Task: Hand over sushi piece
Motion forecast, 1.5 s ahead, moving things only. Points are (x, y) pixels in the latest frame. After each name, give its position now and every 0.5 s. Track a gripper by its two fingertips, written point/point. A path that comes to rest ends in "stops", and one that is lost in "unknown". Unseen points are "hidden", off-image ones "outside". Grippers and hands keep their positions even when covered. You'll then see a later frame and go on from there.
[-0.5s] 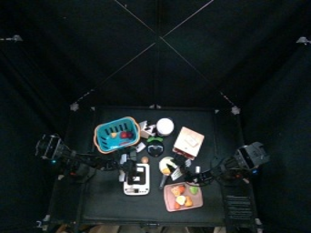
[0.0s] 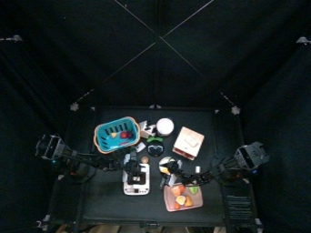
white sushi piece: (144, 169) (148, 168) (150, 169) (150, 170)
robot's left gripper: (143, 167)/(142, 175) (147, 165)/(146, 173) (149, 166)/(148, 174) (150, 169)/(148, 177)
robot's right gripper: (158, 173)/(162, 165) (154, 176)/(157, 167) (152, 176)/(156, 165) (151, 176)/(154, 168)

